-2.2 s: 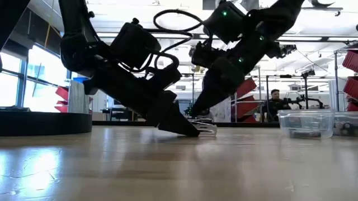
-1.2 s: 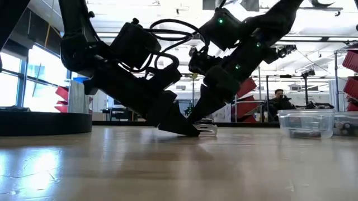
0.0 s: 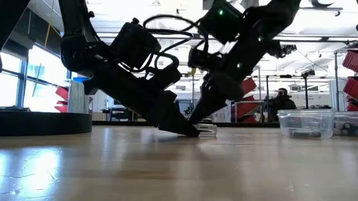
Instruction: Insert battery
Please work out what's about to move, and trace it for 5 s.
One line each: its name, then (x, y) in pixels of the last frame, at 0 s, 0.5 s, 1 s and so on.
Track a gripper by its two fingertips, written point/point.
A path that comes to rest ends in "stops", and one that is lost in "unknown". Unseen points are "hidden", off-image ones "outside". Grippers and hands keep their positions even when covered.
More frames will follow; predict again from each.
white battery holder: (202, 128) (202, 128) (201, 127) (197, 128) (187, 112) (190, 105) (191, 104) (191, 104) hidden (198, 119) (193, 116)
left gripper: (199, 134)/(195, 130) (199, 134)/(195, 130) (198, 134)/(194, 130) (187, 132)/(189, 126) (181, 117)/(182, 107) (184, 112)/(186, 101) (185, 112)/(186, 100) (186, 115)/(184, 101) (182, 117)/(180, 106) (178, 123)/(180, 117) (187, 125)/(184, 115)
right gripper: (191, 123)/(189, 121) (197, 97)/(195, 94) (215, 113)/(213, 109) (211, 103)/(208, 99) (196, 118)/(199, 107) (191, 113)/(196, 100) (191, 112)/(198, 100) (192, 112)/(198, 102) (198, 116)/(201, 111) (203, 123)/(205, 116) (199, 121)/(197, 115)

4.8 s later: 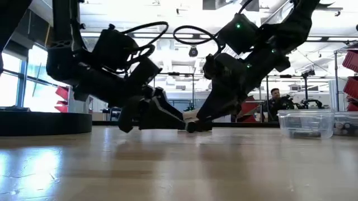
white battery holder: (194, 116) (193, 115) (192, 114) (194, 114) (190, 121) (190, 122) stops
left gripper: (185, 127)/(183, 117) (189, 122)/(185, 112) (191, 119)/(186, 111) (189, 120)/(185, 113) (186, 127)/(181, 119) (185, 128)/(181, 120) (185, 129)/(180, 121) stops
right gripper: (199, 121)/(197, 115) (199, 120)/(197, 114) (199, 119)/(196, 114) (209, 117)/(206, 112) (256, 93)/(255, 91) (299, 116)/(297, 114) (307, 117)/(304, 116) (309, 129)/(303, 127) (305, 128)/(299, 126) stops

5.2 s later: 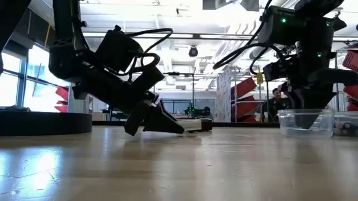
white battery holder: (188, 125) (188, 125) (188, 125) (189, 126) (190, 127) (193, 128) stops
cylindrical battery: (299, 132) (300, 132) (298, 128) (286, 112) (273, 96) (254, 86) (211, 107) (200, 115) stops
clear plastic tub: (306, 124) (306, 124) (305, 124) (303, 124) (300, 123) stops
left gripper: (183, 131)/(180, 123) (183, 131)/(180, 123) (184, 131)/(180, 124) (185, 132)/(181, 125) (186, 132)/(182, 125) (189, 132)/(184, 127) stops
right gripper: (308, 129)/(299, 126) (310, 131)/(301, 129) (309, 130)/(301, 128) (296, 114)/(290, 112) (283, 98)/(279, 96) (263, 89)/(260, 87) (221, 111)/(219, 109) (211, 121)/(209, 118) (209, 121)/(207, 119) stops

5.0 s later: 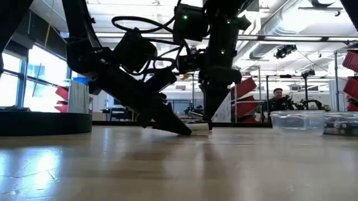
cylindrical battery: (198, 116) (201, 116) (203, 116) (206, 116) (203, 116) (200, 117) (198, 118) (196, 120) stops
right gripper: (208, 121)/(205, 119) (210, 121)/(208, 119) (213, 122)/(211, 119) (215, 122)/(213, 119) (213, 123)/(211, 121) (210, 124)/(208, 122) (209, 124)/(207, 122) (209, 124)/(206, 122) (210, 124)/(208, 122) (216, 124)/(213, 123) (214, 124)/(211, 123)

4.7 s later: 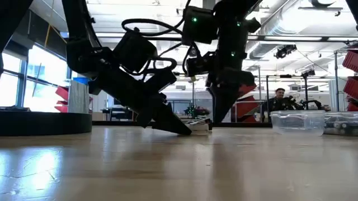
white battery holder: (195, 128) (195, 128) (195, 128) (195, 128) (195, 128) (195, 128) (195, 128) (194, 128) (194, 128) (190, 127) (190, 122)
left gripper: (191, 132)/(186, 127) (191, 132)/(186, 127) (191, 132)/(186, 127) (191, 132)/(186, 127) (191, 132)/(186, 127) (191, 132)/(186, 127) (191, 132)/(186, 127) (191, 132)/(186, 127) (190, 132)/(186, 127) (184, 133)/(184, 127) (183, 129)/(186, 122)
right gripper: (218, 124)/(215, 123) (212, 124)/(210, 122) (210, 122)/(208, 120) (208, 119)/(206, 117) (209, 118)/(206, 116) (208, 119)/(206, 117) (208, 122)/(206, 120) (208, 124)/(205, 122) (208, 113)/(206, 111) (205, 106)/(203, 102) (203, 103)/(202, 98)

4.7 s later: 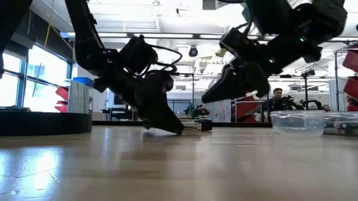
white battery holder: (189, 126) (191, 118) (194, 111) (197, 103) (196, 101) (195, 99) (195, 97) (194, 96) (193, 95) (194, 96) (196, 97)
cylindrical battery: (189, 123) (192, 116) (195, 108) (197, 100) hidden hidden hidden hidden hidden hidden hidden
left gripper: (181, 133)/(183, 127) (185, 125)/(188, 118) (190, 117)/(192, 108) (195, 108)/(197, 98) (187, 95)/(189, 88) (179, 81)/(182, 77) (181, 82)/(182, 77) (188, 91)/(187, 82) (195, 101)/(192, 88) (195, 102)/(194, 92) (193, 101)/(194, 95)
right gripper: (204, 102)/(202, 98) (203, 104)/(202, 97) (201, 105)/(202, 96) (200, 107)/(202, 95) (198, 105)/(198, 96) (195, 102)/(194, 97) (194, 101)/(196, 98) (193, 100)/(200, 99) (192, 99)/(204, 99) (193, 100)/(205, 101) (194, 101)/(204, 102)

